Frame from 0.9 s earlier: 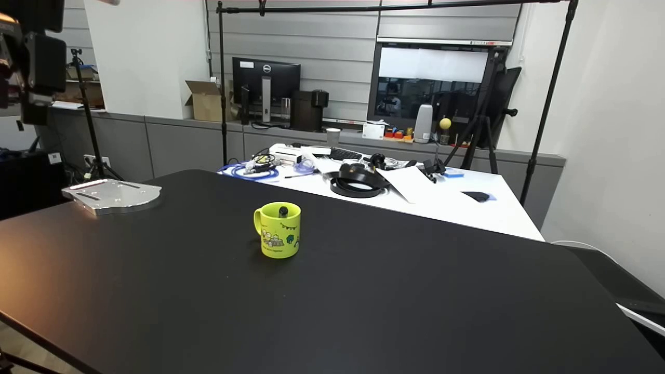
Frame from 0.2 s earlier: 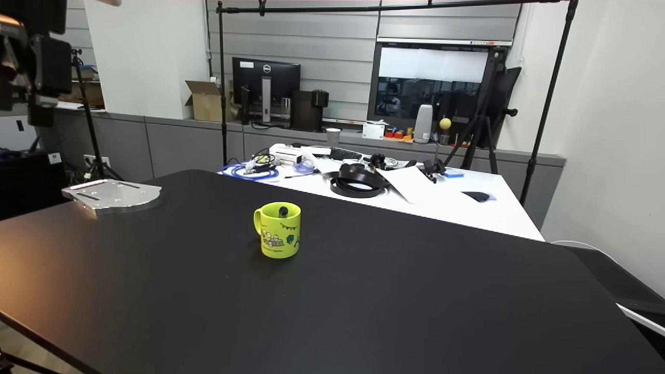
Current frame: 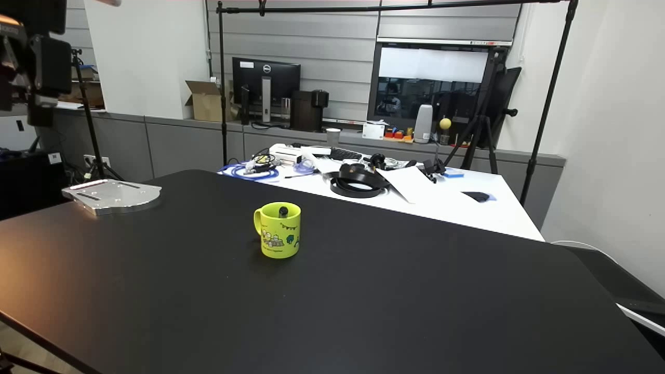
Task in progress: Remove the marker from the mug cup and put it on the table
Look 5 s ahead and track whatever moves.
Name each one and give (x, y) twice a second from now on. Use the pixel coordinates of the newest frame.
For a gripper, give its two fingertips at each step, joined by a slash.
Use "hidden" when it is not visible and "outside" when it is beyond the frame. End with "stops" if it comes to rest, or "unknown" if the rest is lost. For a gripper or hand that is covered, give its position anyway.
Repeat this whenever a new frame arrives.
black robot gripper: (3, 110)/(40, 126) (41, 111)/(80, 125) (60, 114)/(98, 127) (63, 115)/(101, 128) (112, 117)/(150, 126) (172, 119)/(210, 125) (226, 126)/(264, 122) (264, 157)/(305, 156) (262, 169)/(303, 168) (260, 188)/(301, 193) (261, 200)/(298, 209)

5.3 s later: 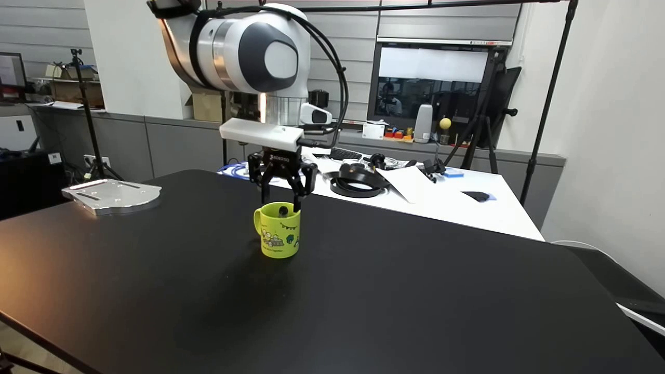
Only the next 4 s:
black and grey marker: (282, 229) (279, 226) (276, 223) (271, 195) (261, 178) (252, 174) (248, 197) (244, 219) (240, 239)
black robot gripper: (264, 204)/(296, 212) (265, 207)/(286, 213) (266, 210)/(276, 214) (259, 186)/(270, 188) (249, 171)/(261, 172) (240, 168)/(251, 168) (230, 184)/(248, 184) (221, 199)/(244, 199) (212, 213)/(241, 213)

